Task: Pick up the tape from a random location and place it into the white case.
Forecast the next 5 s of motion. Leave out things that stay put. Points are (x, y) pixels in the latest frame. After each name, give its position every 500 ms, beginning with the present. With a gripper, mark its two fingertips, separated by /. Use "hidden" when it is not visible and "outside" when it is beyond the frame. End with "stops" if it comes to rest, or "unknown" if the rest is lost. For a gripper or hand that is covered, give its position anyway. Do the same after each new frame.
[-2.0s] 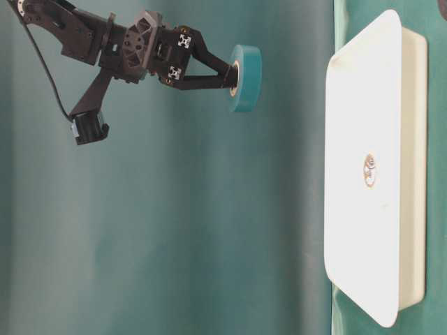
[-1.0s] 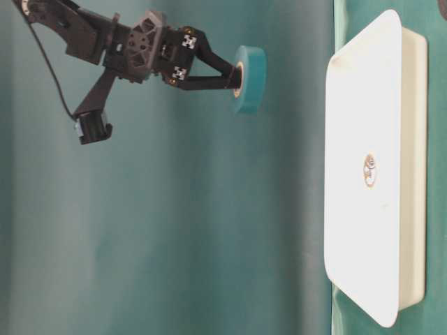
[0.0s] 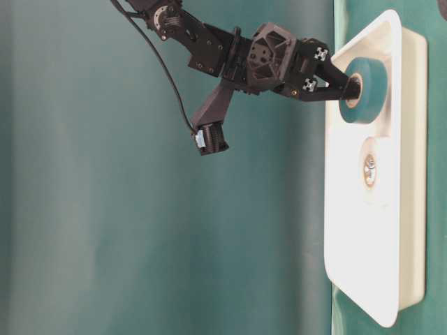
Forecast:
green tape roll: (363, 91) (363, 90) (372, 86) (383, 91) stops
right gripper: (371, 90)/(364, 90) (371, 89)/(364, 89) (373, 84)/(368, 85) (363, 84)/(360, 86) (322, 81)/(319, 84) (286, 77)/(283, 81) (298, 84)/(284, 92) (297, 91)/(273, 101) (242, 61)/(226, 74) outside outside

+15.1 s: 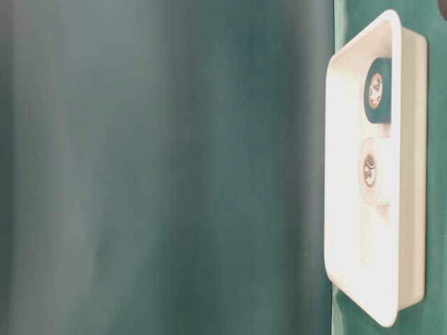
red tape roll: hidden hidden (205, 334) (205, 332) (210, 288) (214, 243) (214, 243) (214, 243) (264, 242) (323, 241) (347, 241)
left gripper: outside outside outside outside outside (221, 244)/(217, 241) (221, 244)/(217, 241) (221, 244)/(217, 241) (271, 244)/(266, 241) (330, 243)/(325, 241) (355, 243)/(349, 241)

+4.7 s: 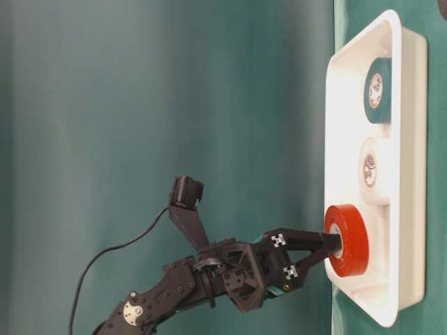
red tape roll: (346, 240) (348, 241) (388, 246) stops
left gripper: (354, 242)/(349, 240) (355, 244)/(350, 241) (352, 247)/(348, 243) (322, 244)/(319, 241) (308, 245)/(302, 239) (333, 251)/(309, 236) (258, 275)/(239, 255) outside outside outside outside

